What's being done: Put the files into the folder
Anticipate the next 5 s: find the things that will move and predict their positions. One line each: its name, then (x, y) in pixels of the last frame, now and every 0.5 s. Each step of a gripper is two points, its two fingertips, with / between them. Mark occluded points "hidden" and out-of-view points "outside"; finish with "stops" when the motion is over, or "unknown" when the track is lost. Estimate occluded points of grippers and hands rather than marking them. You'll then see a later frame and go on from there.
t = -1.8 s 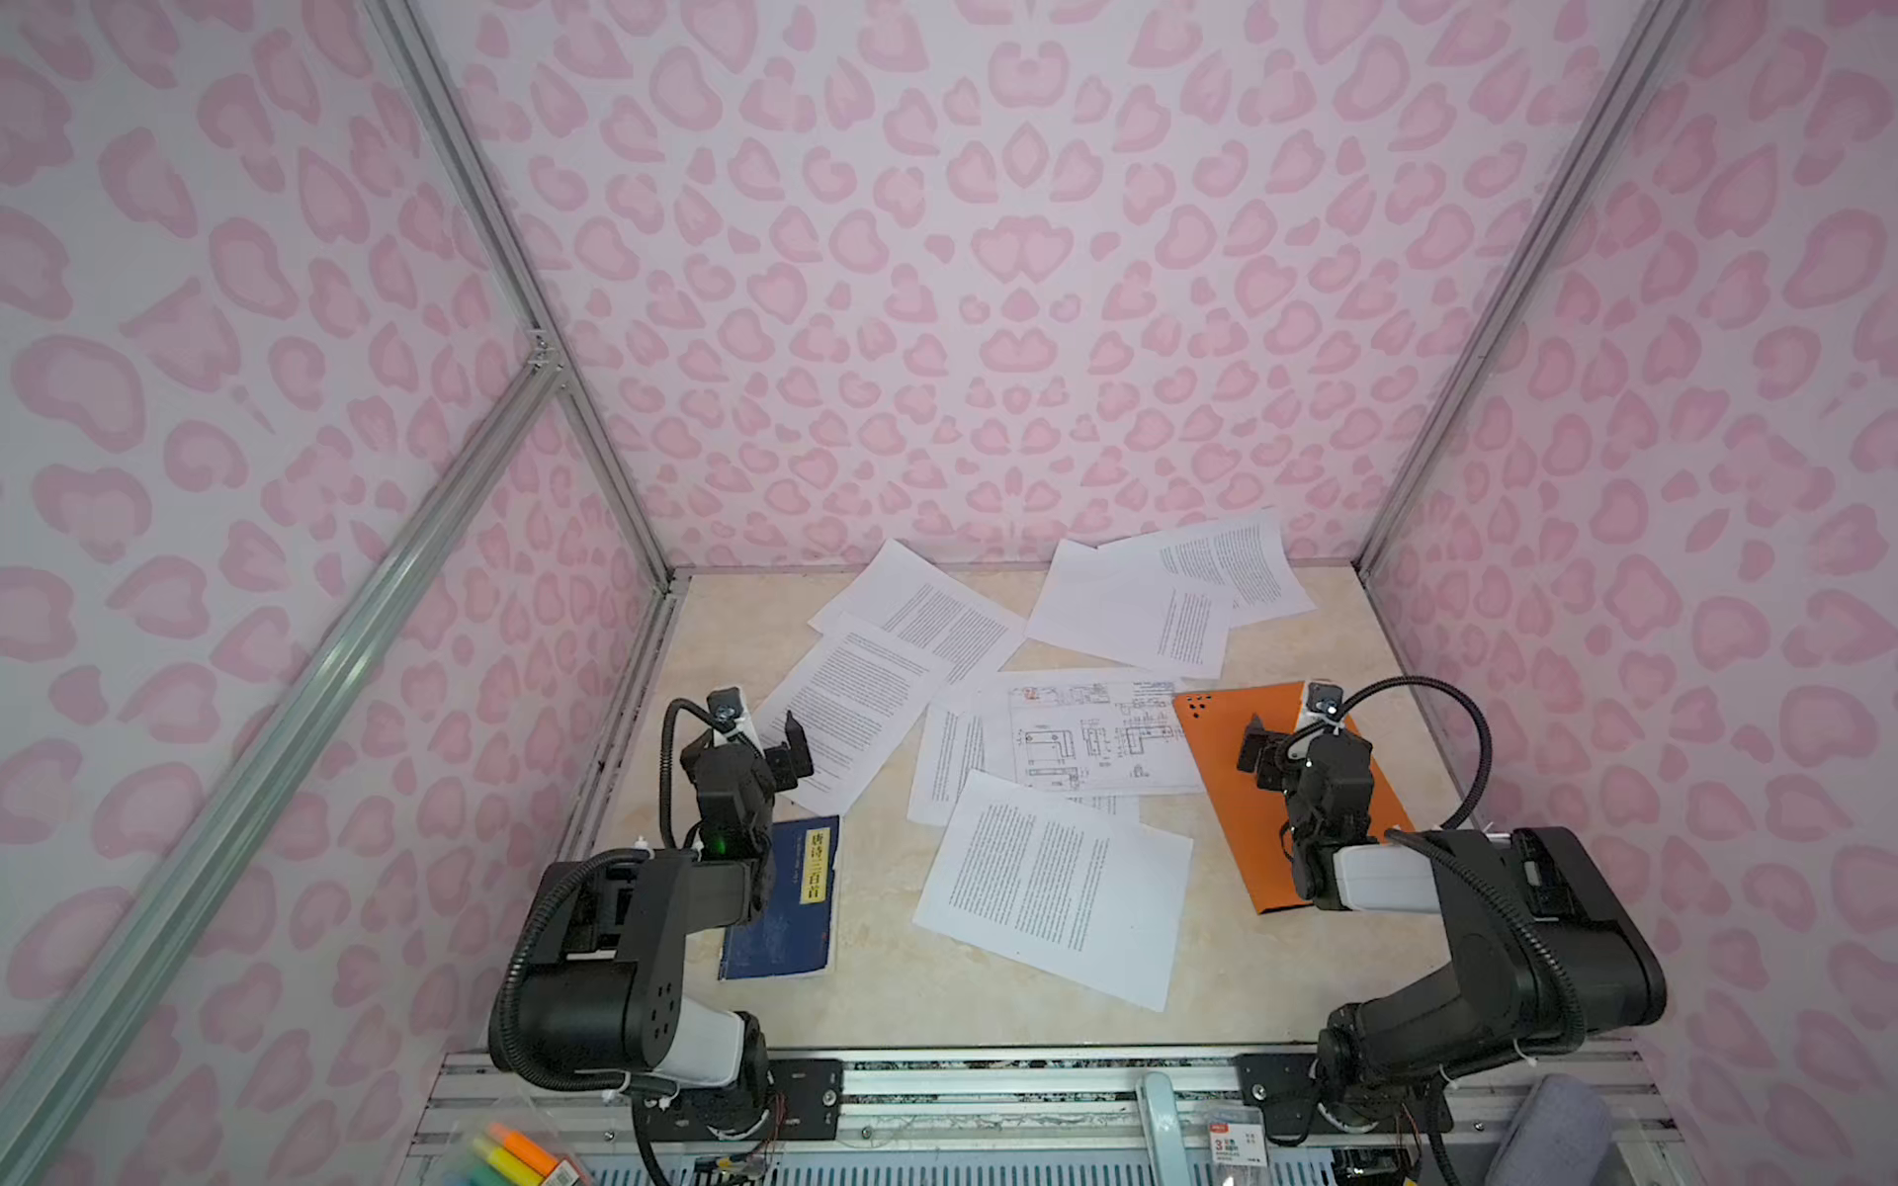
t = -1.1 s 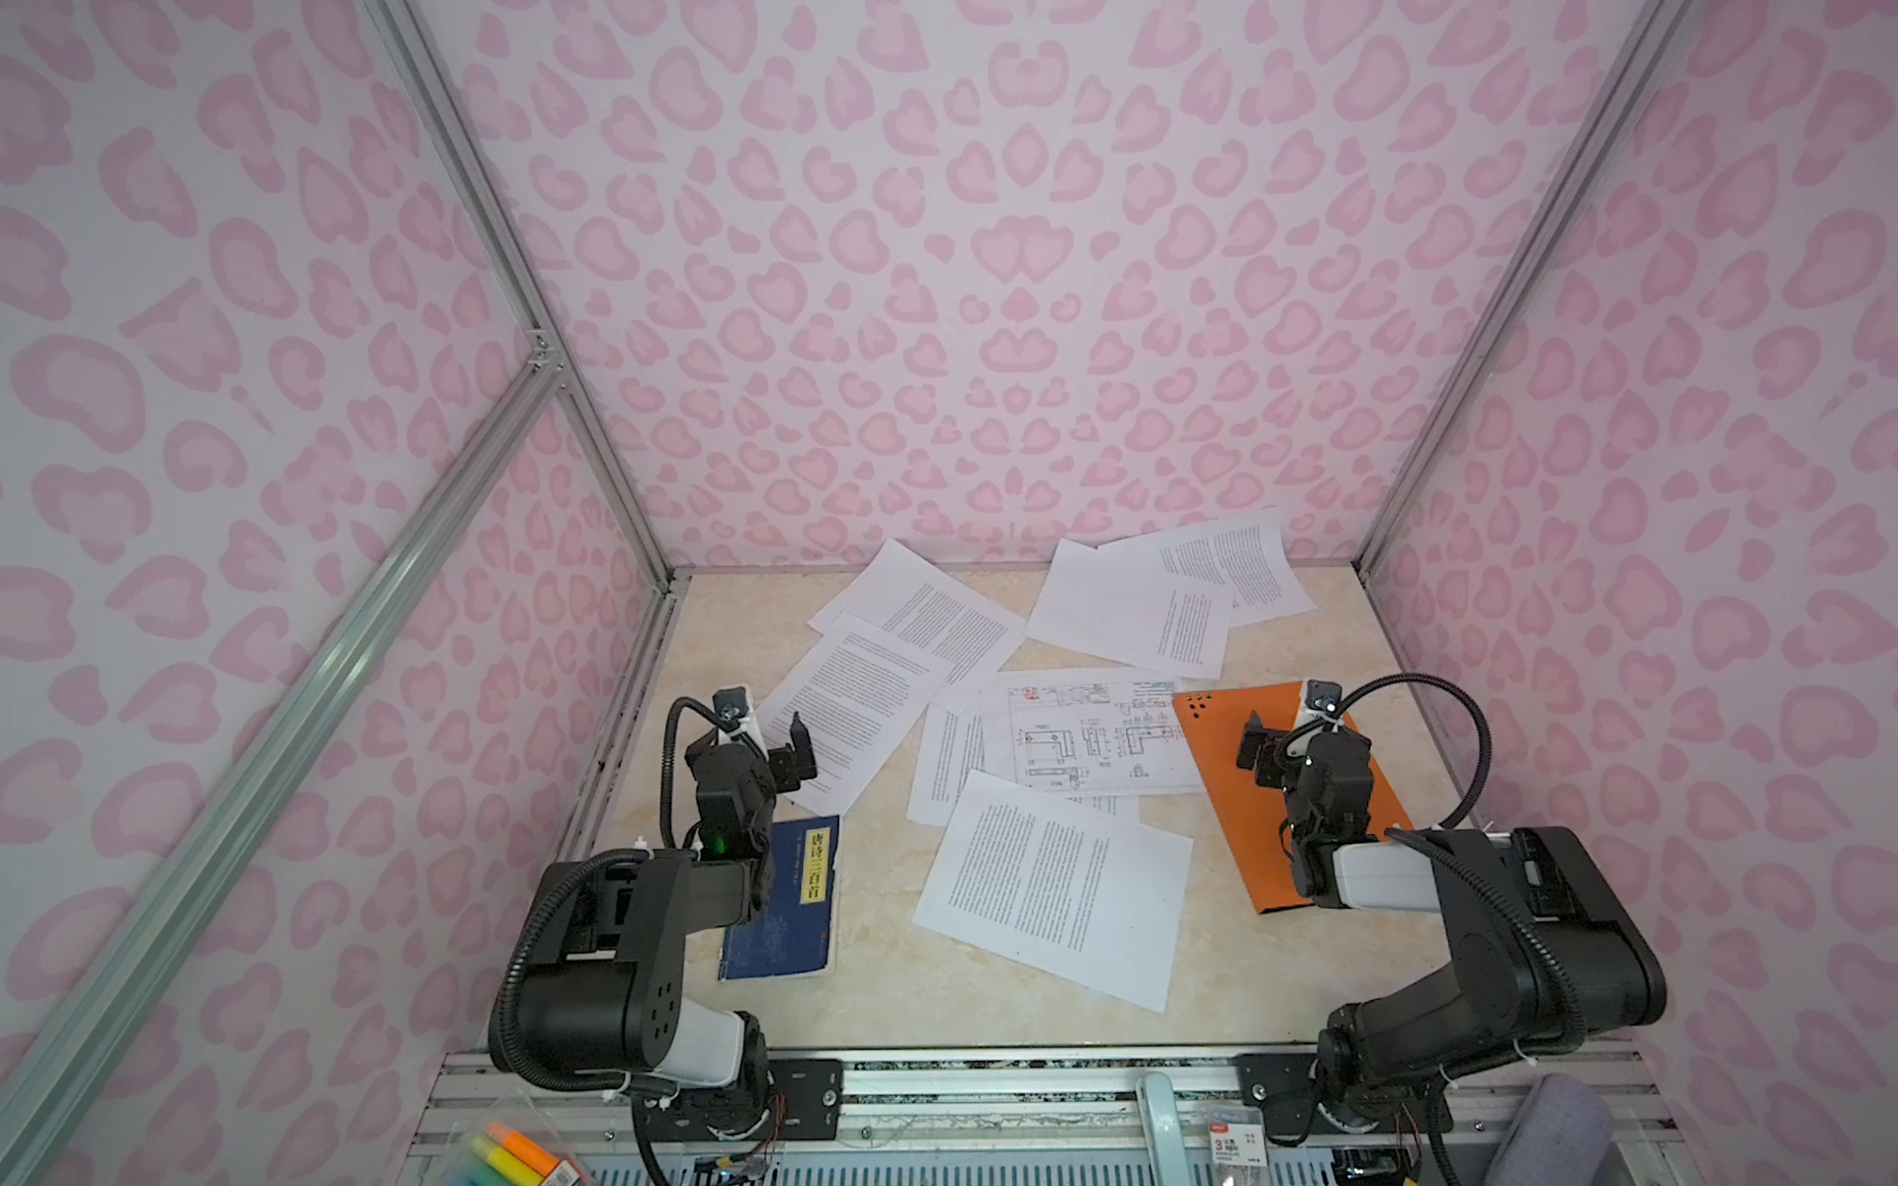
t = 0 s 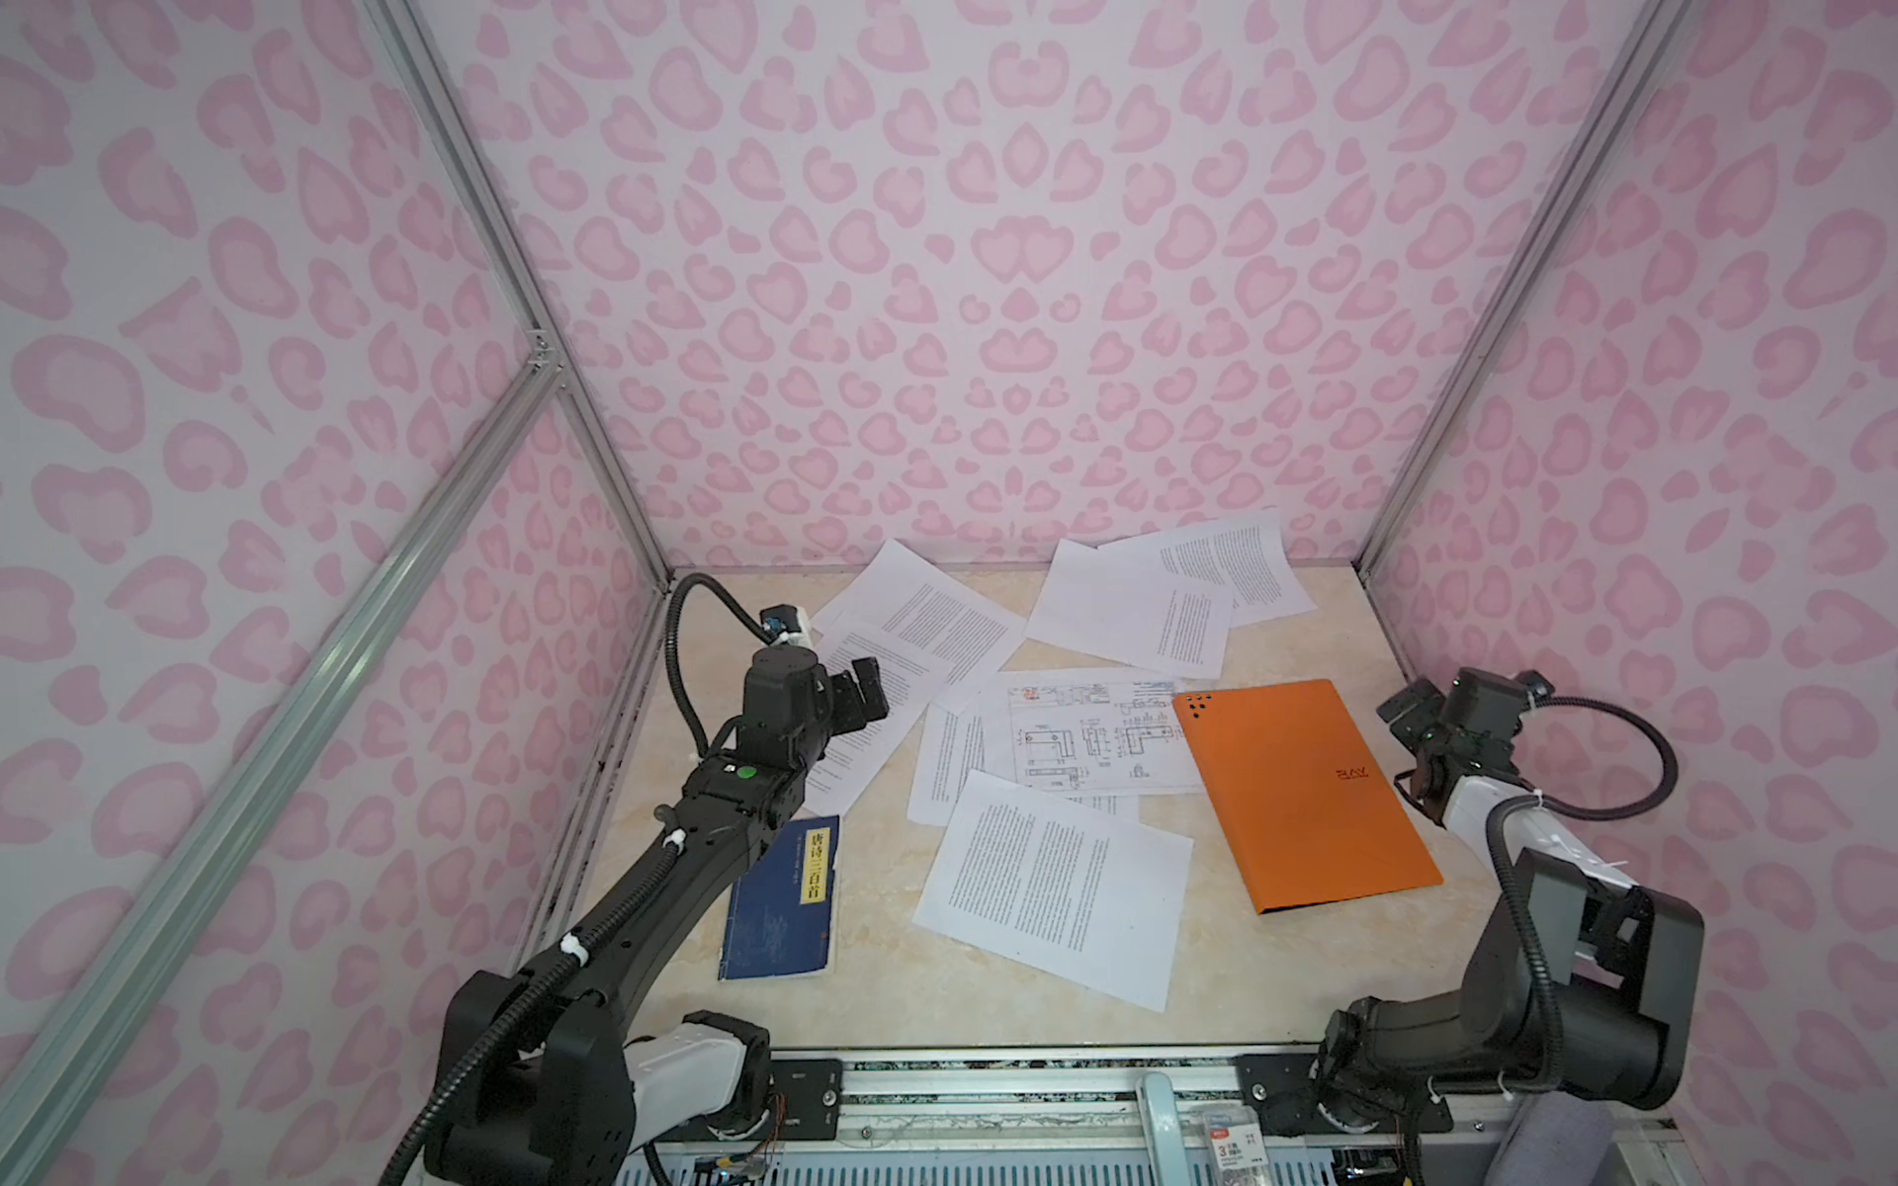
orange folder with black interior: (1299, 789) (1299, 789) (1237, 786) stops
white printed text sheet: (1056, 887) (1056, 887) (1020, 892) stops
robot's left gripper: (803, 681)/(875, 664) (949, 749)/(1012, 747) (1042, 759)/(1103, 757) (1108, 767)/(1147, 763) (1129, 780)/(1156, 776) (1138, 781)/(1161, 777) (1139, 780)/(1164, 774) (1132, 773)/(1164, 762) stops
robot's right gripper: (1409, 698)/(1466, 758) (1381, 745)/(1415, 804) (1302, 744)/(1334, 800) (1286, 729)/(1329, 779) (1272, 737)/(1320, 779) (1281, 724)/(1316, 770) (1288, 692)/(1319, 738) (1277, 672)/(1313, 718) (1262, 710)/(1318, 751) (1271, 731)/(1322, 772) (1268, 716)/(1314, 758)

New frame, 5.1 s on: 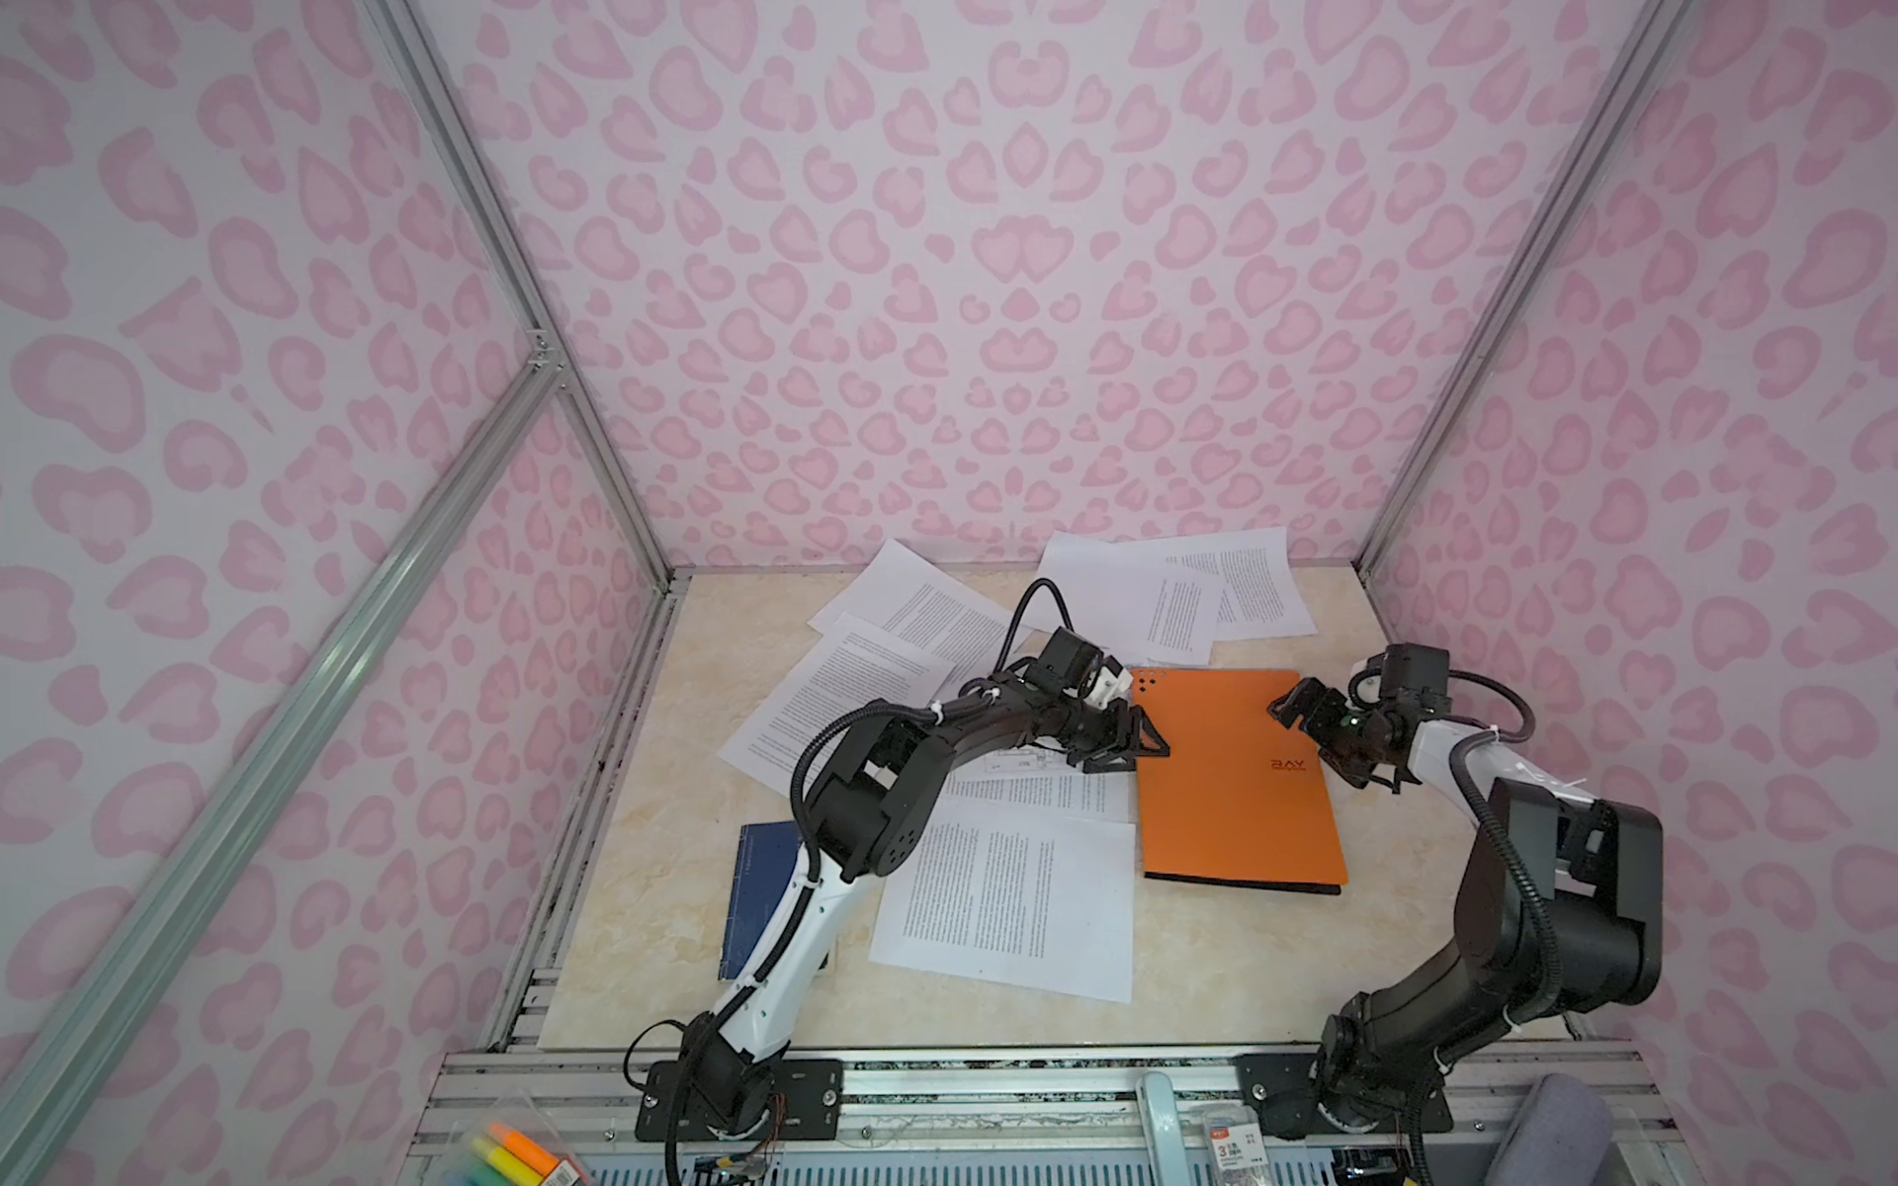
orange folder with black interior: (1231, 777) (1234, 764) (1232, 763) (1222, 765) (1213, 756) (1199, 746) (1205, 744) (1198, 742) (1144, 753) (1121, 768) (1171, 774)
white technical drawing sheet: (1085, 718) (1085, 718) (1084, 718) (1073, 717) (1060, 714) (1041, 708) (1035, 706) (1035, 706) (1025, 706) stops
robot's left gripper: (1138, 768)/(1170, 755) (1138, 768)/(1170, 755) (1138, 768)/(1170, 754) (1135, 764)/(1167, 749) (1124, 761)/(1157, 745) (1116, 756)/(1148, 739) (1116, 756)/(1163, 728) (1065, 728)/(1107, 697) (960, 656)/(999, 618) (941, 676)/(990, 646) (811, 707)/(859, 661)
robot's right gripper: (1270, 707)/(1316, 749) (1260, 678)/(1315, 714) (1249, 683)/(1313, 711) (1238, 707)/(1307, 727) (1236, 702)/(1295, 733) (1212, 657)/(1246, 692) (1217, 643)/(1254, 674) (1152, 619)/(1188, 644) (1075, 643)/(1112, 666) (1182, 742)/(1216, 768) (1278, 747)/(1303, 782)

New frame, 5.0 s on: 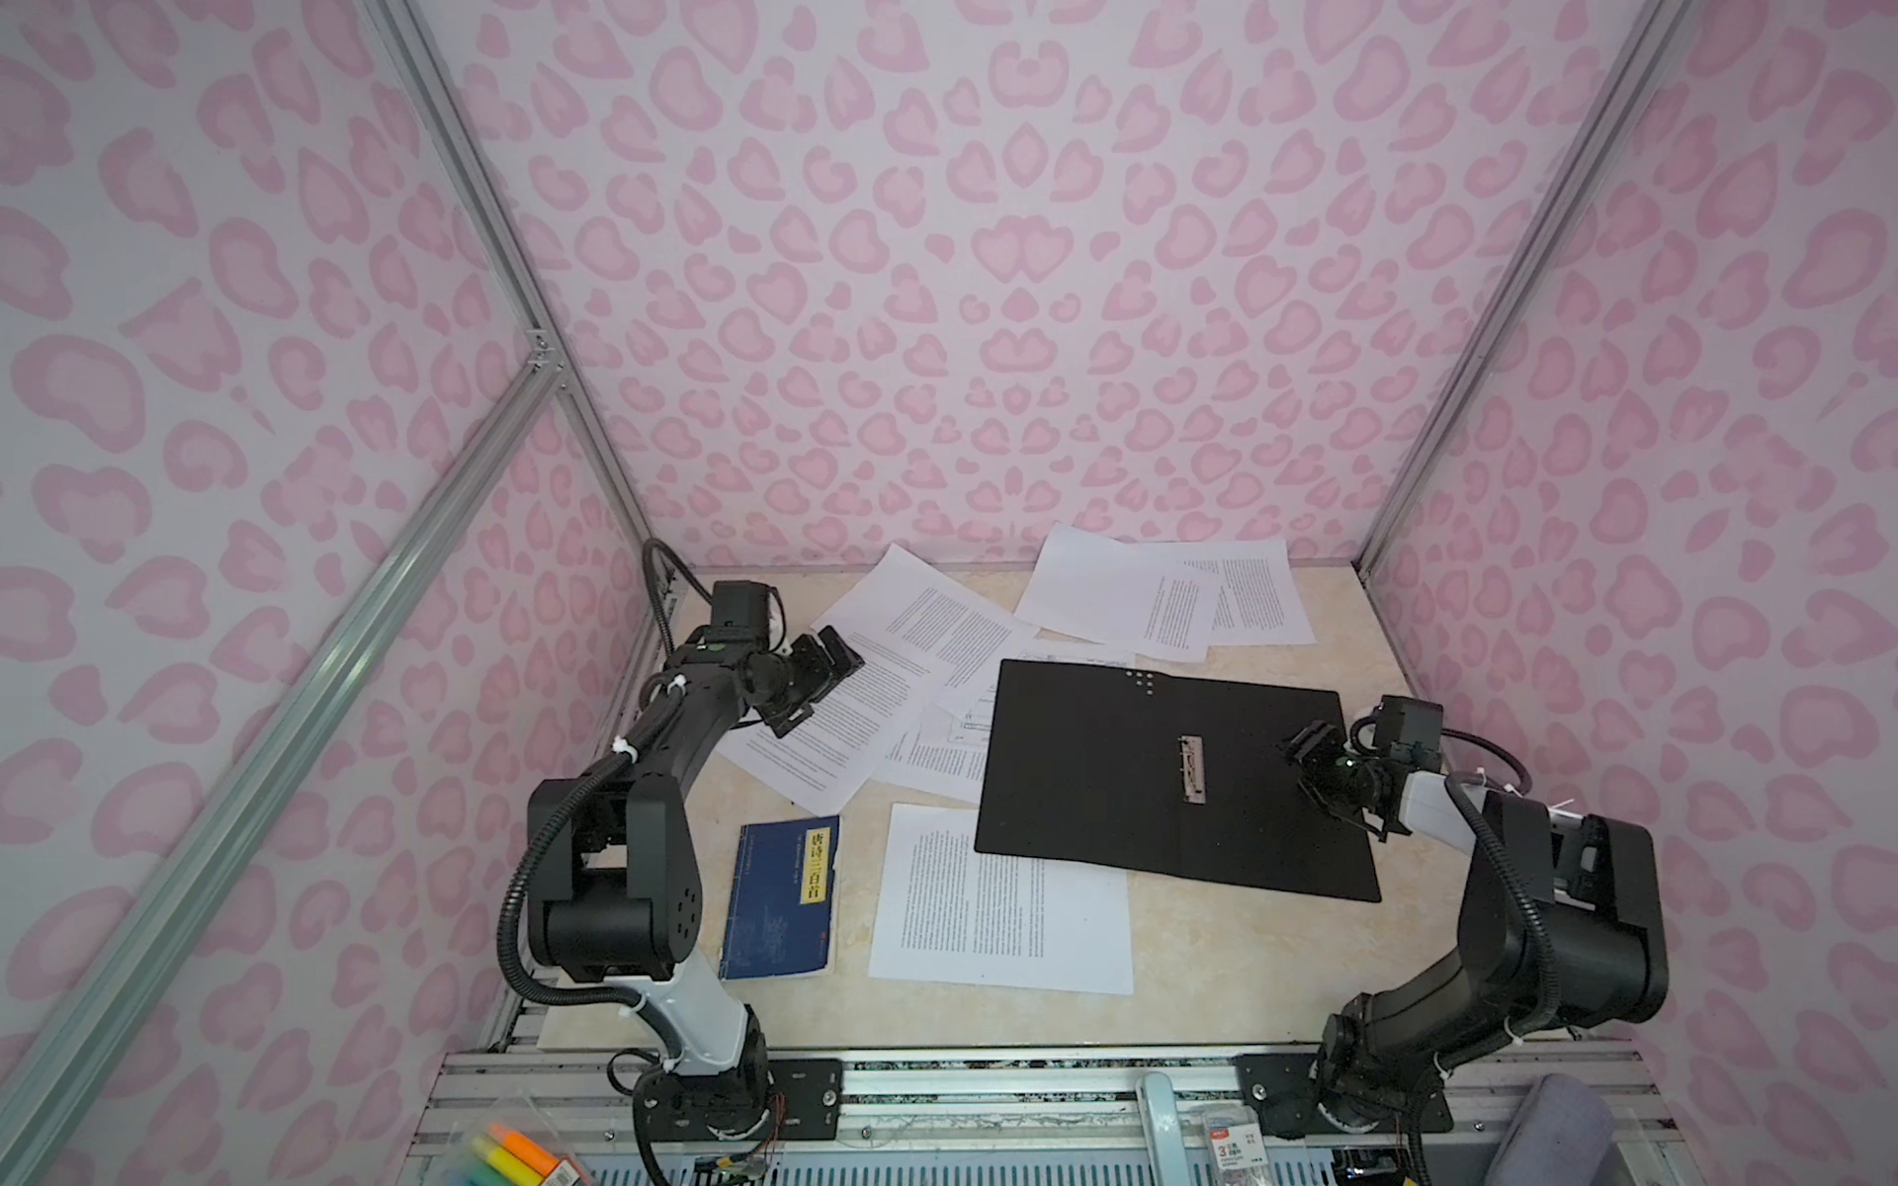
white printed text sheet: (836, 712) (833, 715) (846, 717) (884, 720) (902, 715) (910, 715) (916, 712) (936, 682) (973, 629) (1192, 691) (1257, 765)
robot's left gripper: (811, 707)/(859, 661) (721, 728)/(771, 683) (740, 726)/(791, 687) (792, 751)/(841, 710) (815, 752)/(862, 710) (824, 746)/(868, 704) (830, 745)/(871, 701) (834, 743)/(873, 697) (839, 683)/(883, 642) (1001, 750)/(1061, 738) (1028, 782)/(1086, 766)
robot's right gripper: (1277, 747)/(1303, 782) (1137, 684)/(1186, 704) (1001, 695)/(1051, 707) (954, 666)/(995, 678) (936, 659)/(975, 670) (938, 675)/(972, 693) (951, 684)/(972, 706) (971, 696)/(976, 704) (1001, 597)/(1002, 598) (1238, 665)/(1239, 665) (1289, 716)/(1290, 716)

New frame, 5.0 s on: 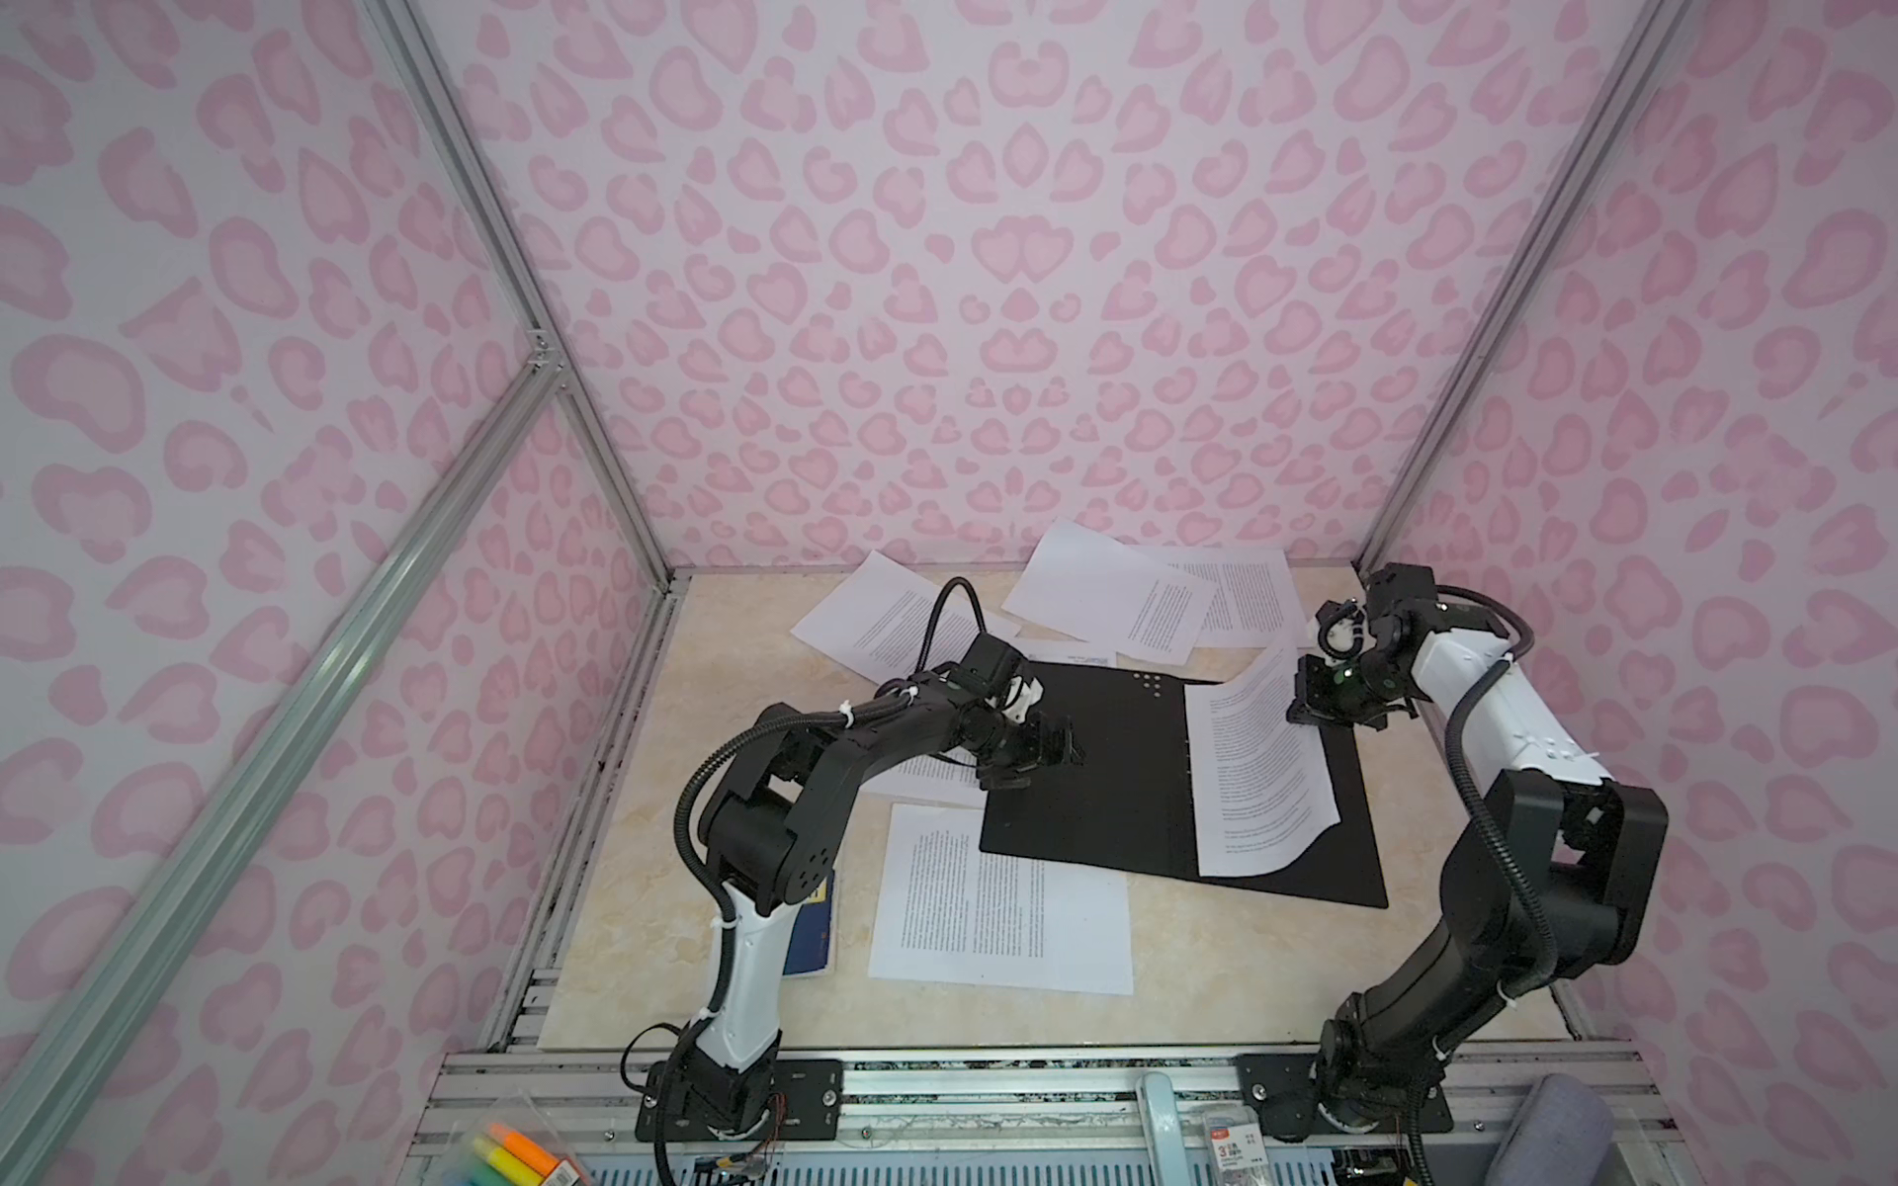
white printed text sheet: (1257, 765) (1279, 771) (1291, 774) stops
robot's right gripper: (1289, 716)/(1290, 716) (1335, 722)/(1337, 722) (1323, 735)/(1330, 737) (1327, 711)/(1407, 738) (1203, 769)/(1219, 776) (1189, 788)/(1198, 793) (1192, 791)/(1194, 792) (1200, 789)/(1201, 789) (1212, 770)/(1217, 773) (1194, 771)/(1196, 772) (1233, 655)/(1259, 682)

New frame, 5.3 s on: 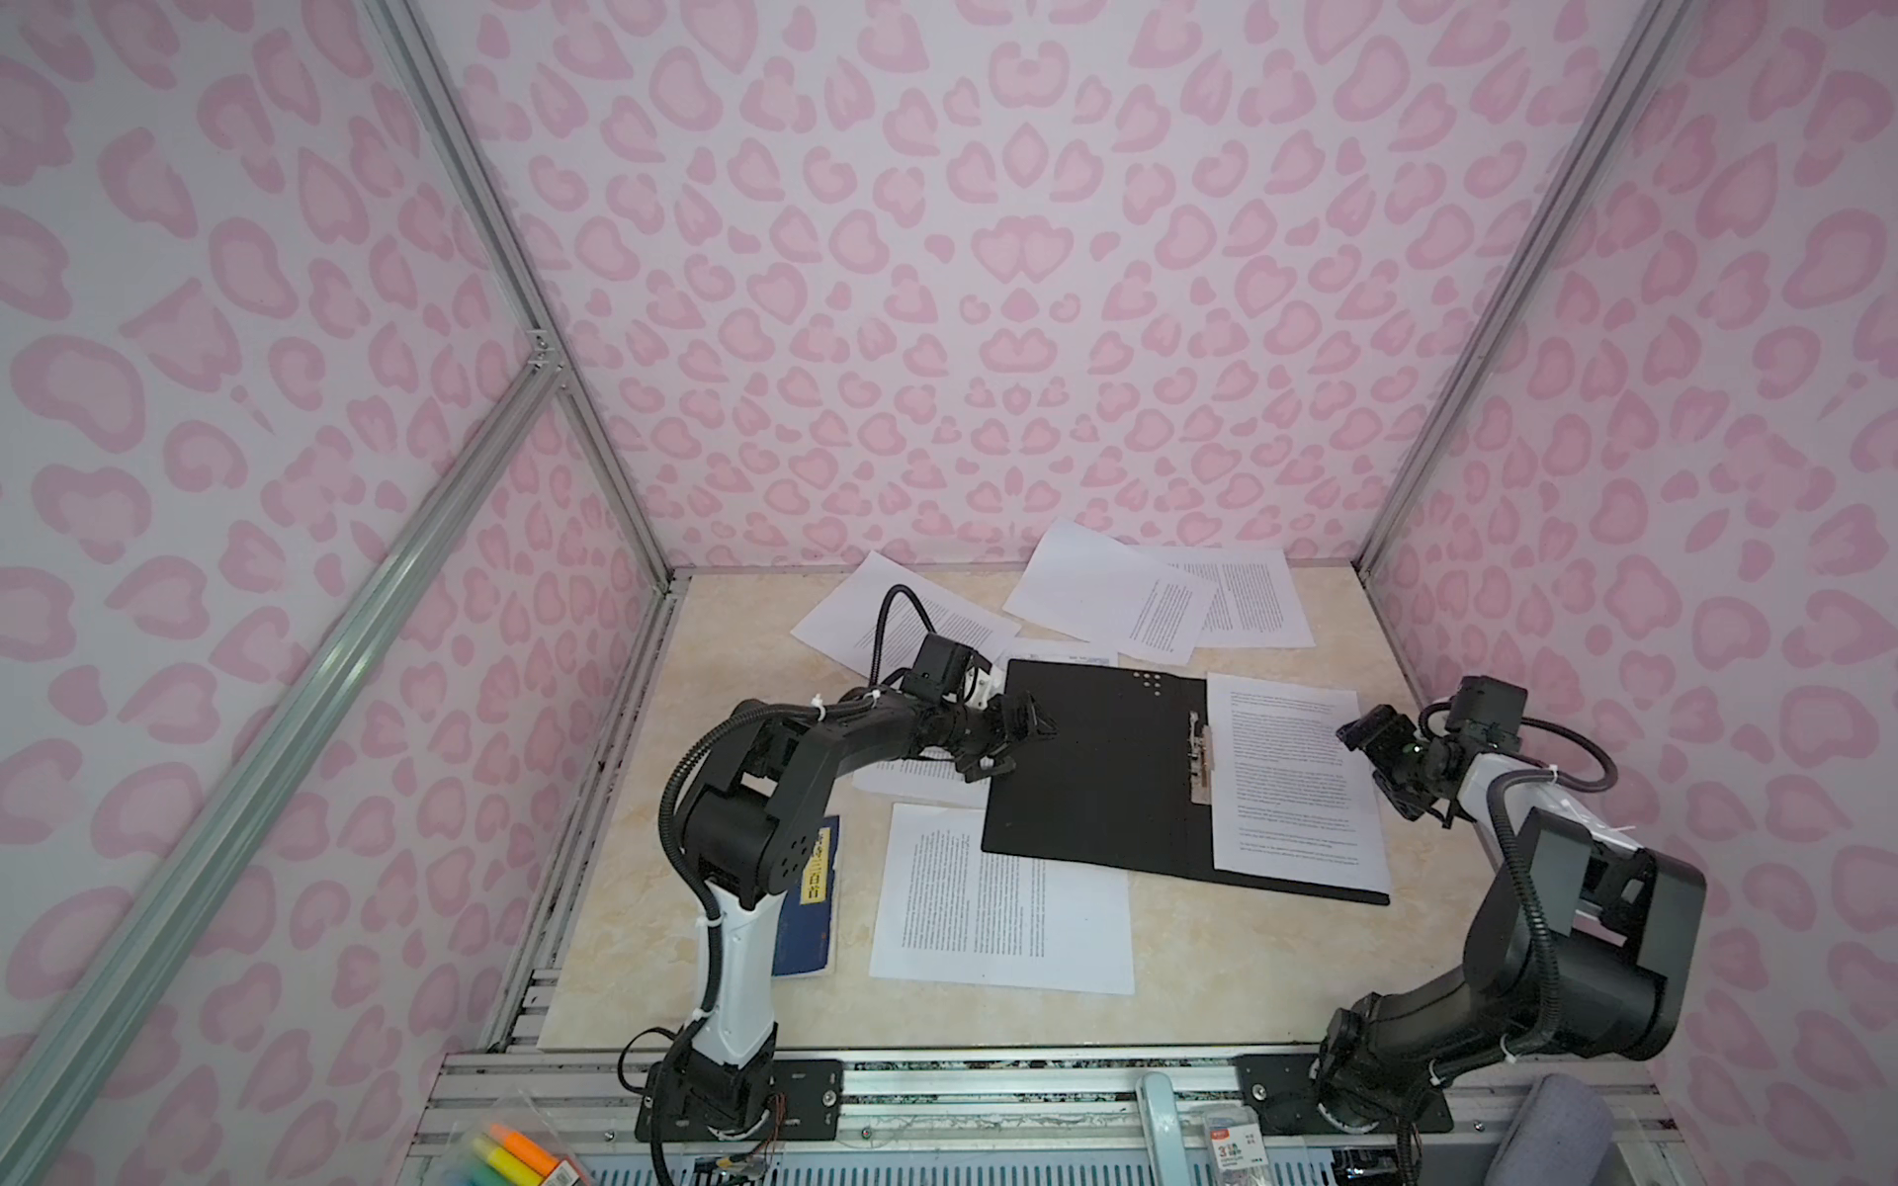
white printed text sheet: (1293, 780) (1292, 779) (1284, 778) (1266, 788) stops
robot's left gripper: (1013, 770)/(1060, 740) (1007, 769)/(1051, 737) (998, 760)/(1041, 725) stops
robot's right gripper: (1340, 730)/(1376, 777) (1354, 750)/(1392, 794) (1329, 724)/(1359, 762) (1313, 737)/(1342, 775) (1304, 759)/(1345, 794) (1301, 766)/(1349, 797) (1296, 784)/(1346, 813) (1288, 780)/(1335, 810) (1278, 755)/(1324, 788) (1263, 656)/(1289, 669) (1261, 681)/(1279, 688)

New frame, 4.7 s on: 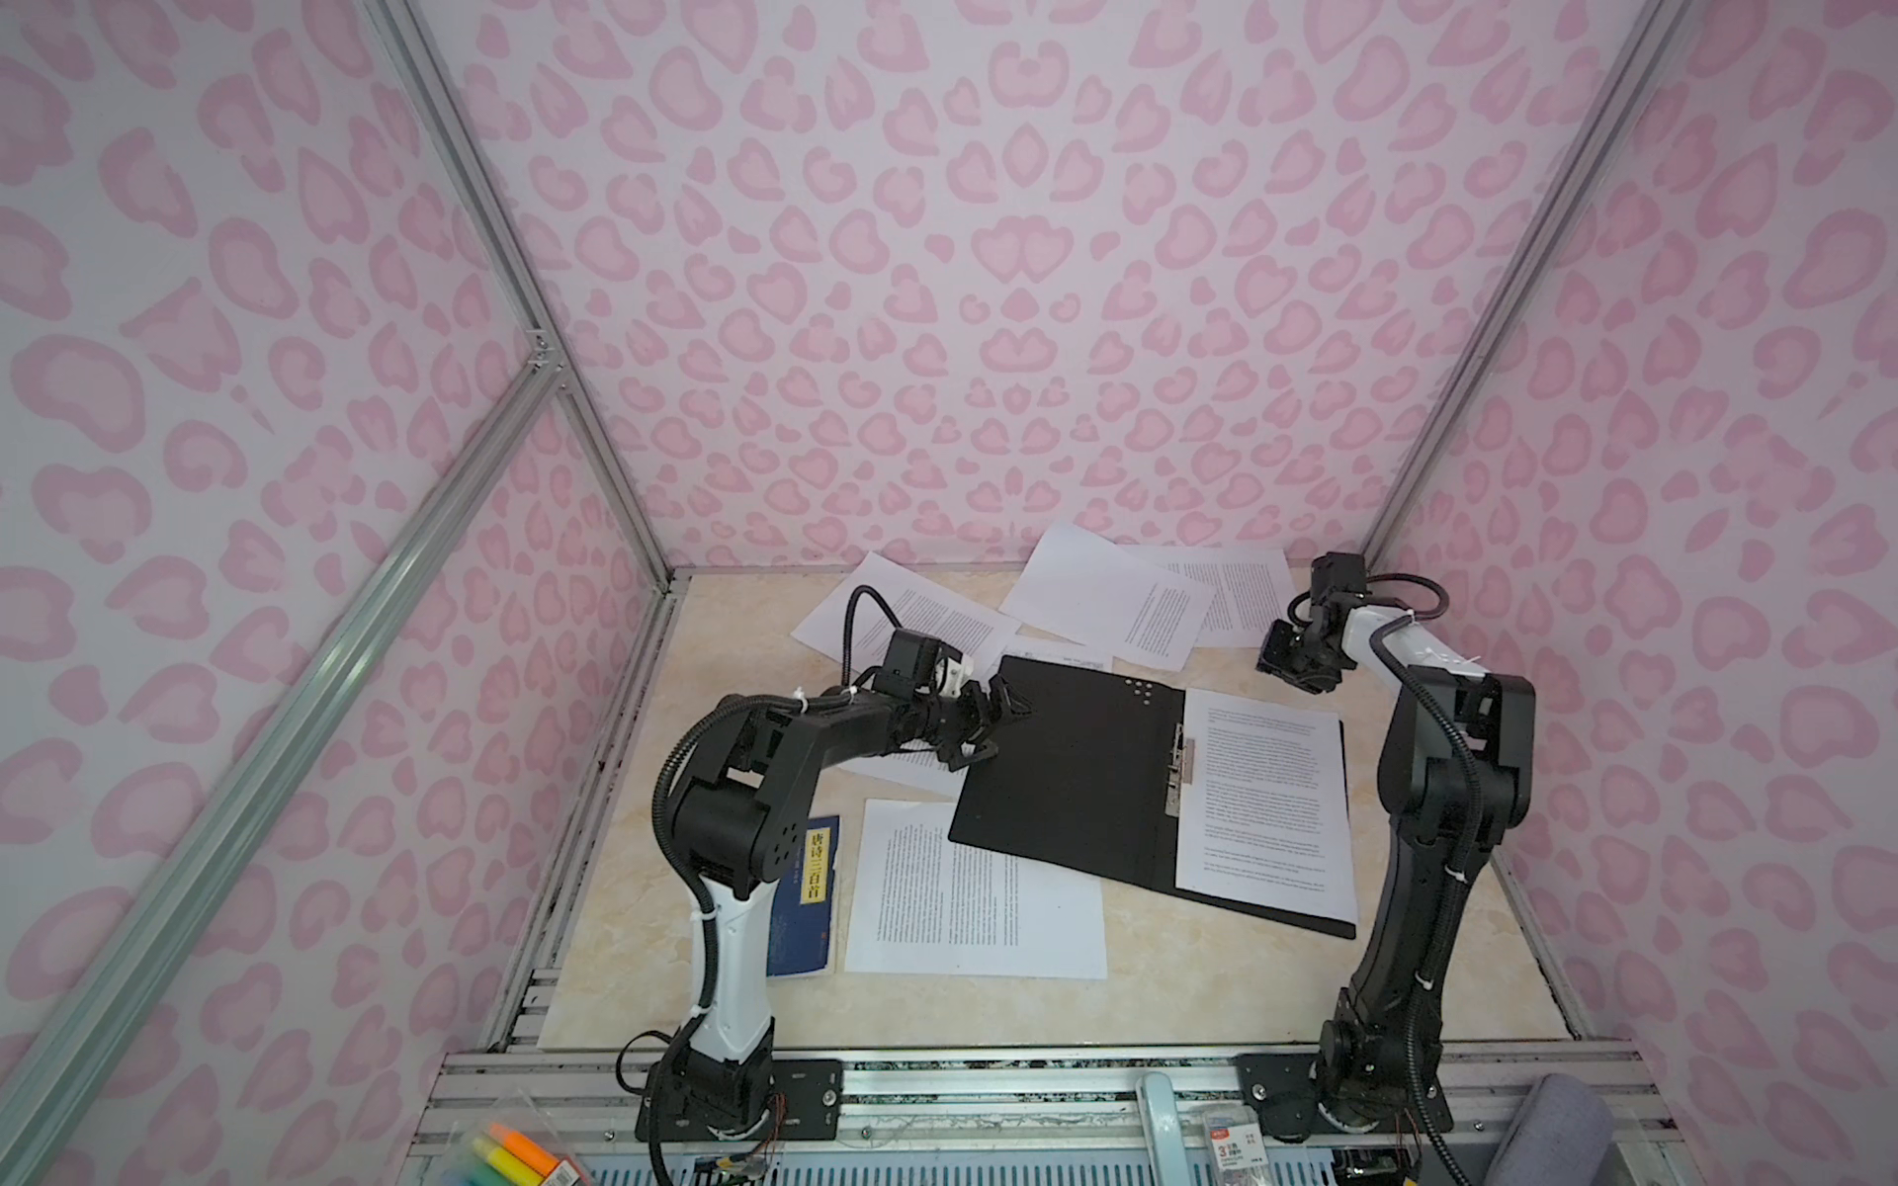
white printed text sheet: (905, 629) (905, 629) (905, 629) (905, 629) (905, 629) (905, 629) (912, 626) (928, 602) (931, 594) (931, 593) (968, 602)
robot's left gripper: (996, 757)/(1036, 721) (998, 757)/(1038, 721) (1002, 757)/(1040, 720) (1003, 755)/(1041, 718) (1000, 724)/(1051, 694) (869, 705)/(908, 653) (878, 688)/(904, 637) (900, 650)/(914, 604) (903, 631)/(908, 602) (901, 622)/(902, 620) (947, 627)/(948, 625)
robot's right gripper: (1259, 664)/(1286, 676) (1265, 689)/(1282, 695) (1268, 699)/(1283, 704) (1304, 709)/(1342, 732) (1237, 704)/(1291, 731) (1105, 718)/(1161, 734) (1090, 723)/(1142, 738) (1090, 731)/(1136, 749) (1091, 730)/(1134, 749) (1122, 714)/(1171, 739) (1179, 667)/(1218, 698)

